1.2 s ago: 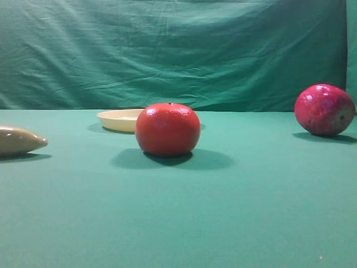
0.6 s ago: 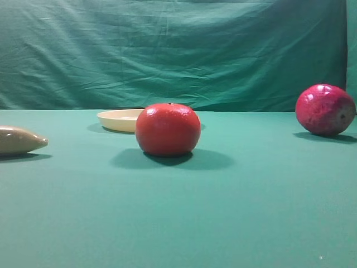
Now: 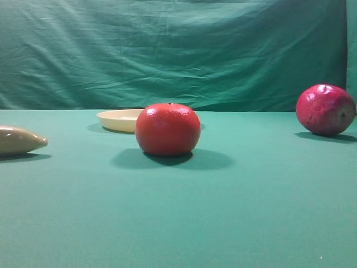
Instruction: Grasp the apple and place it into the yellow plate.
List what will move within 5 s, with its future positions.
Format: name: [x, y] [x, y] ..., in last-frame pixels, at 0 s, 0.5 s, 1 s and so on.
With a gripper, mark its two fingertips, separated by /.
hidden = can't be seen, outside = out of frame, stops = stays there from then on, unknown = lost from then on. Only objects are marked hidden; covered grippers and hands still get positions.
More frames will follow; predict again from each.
pinkish-red apple: [326, 110] [326, 110] [326, 110] [326, 110] [326, 110] [326, 110] [326, 110] [290, 85] [223, 38] [148, 56] [138, 96]
black robot gripper: outside outside outside outside [349, 13]/[356, 8] [312, 72]/[356, 67] [296, 111]/[355, 104] [268, 88]/[315, 80] [203, 39]/[245, 35] [128, 59]/[169, 52] [125, 67]/[170, 63]

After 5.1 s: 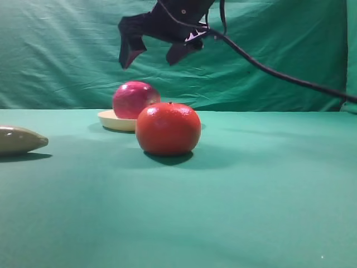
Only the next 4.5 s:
pinkish-red apple: [136, 103] [141, 102] [139, 103] [141, 103] [142, 103] [142, 103] [144, 103] [147, 103] [150, 103] [151, 103]

